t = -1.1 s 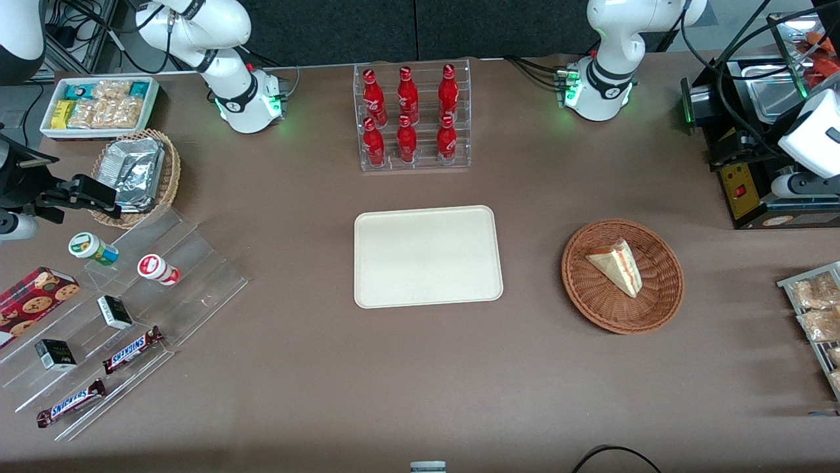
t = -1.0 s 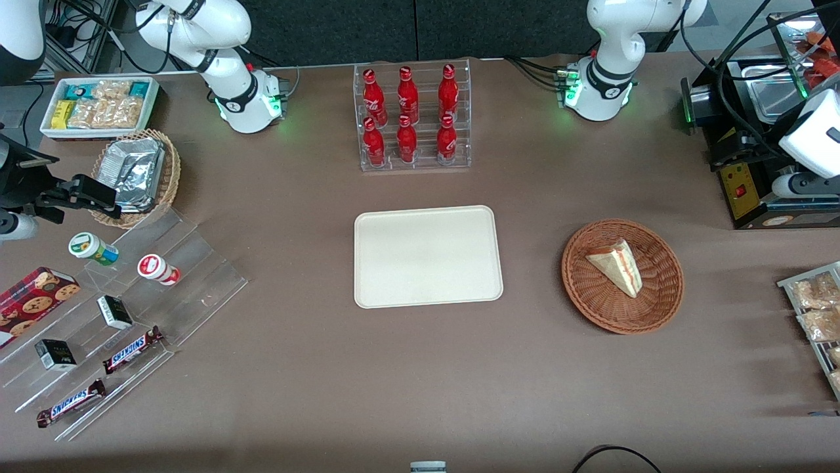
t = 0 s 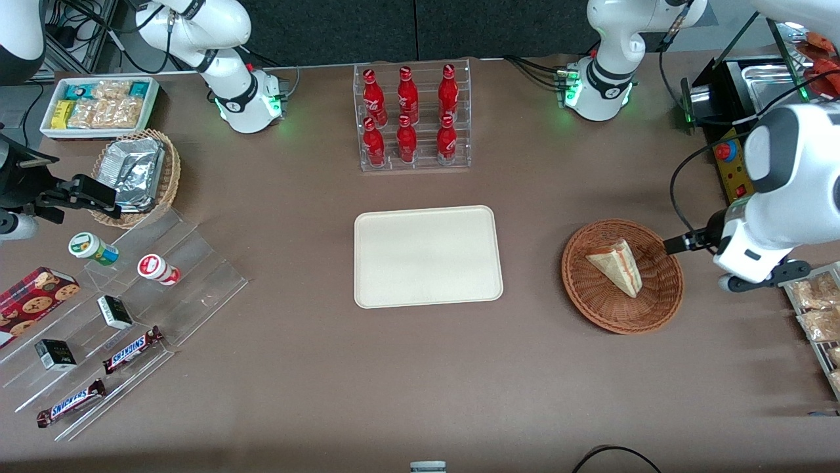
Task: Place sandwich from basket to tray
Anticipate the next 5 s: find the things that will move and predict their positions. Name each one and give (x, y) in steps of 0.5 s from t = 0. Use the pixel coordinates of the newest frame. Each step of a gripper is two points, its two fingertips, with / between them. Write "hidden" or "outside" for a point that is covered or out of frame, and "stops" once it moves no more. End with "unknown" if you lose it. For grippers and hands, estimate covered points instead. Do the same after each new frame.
triangular sandwich: (617, 267) (617, 267) (617, 267) (617, 267) (617, 266) (616, 261) (561, 257) (488, 257) (447, 258) (430, 257) (429, 255)
gripper: (670, 248)/(713, 236) (635, 273)/(668, 254) (615, 261)/(643, 241) (611, 262)/(637, 241) (609, 263)/(624, 249) (612, 253)/(621, 245) (572, 242)/(578, 238) (475, 235)/(482, 234) (437, 243)/(444, 242) (427, 243)/(433, 242) (418, 243)/(437, 240)

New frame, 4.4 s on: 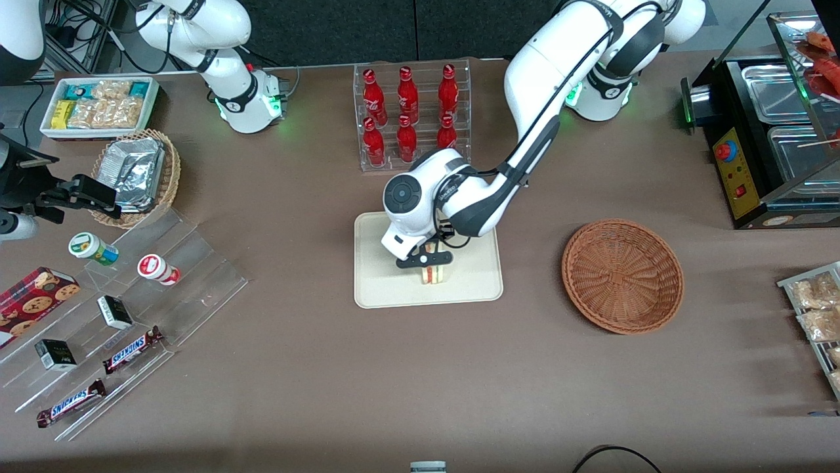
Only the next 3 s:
gripper: (429, 244)/(436, 243) (421, 242)/(434, 240) (411, 248)/(445, 242) (468, 246)/(508, 231) (584, 206)/(633, 187) (660, 178)/(715, 167) (721, 150)/(779, 147)

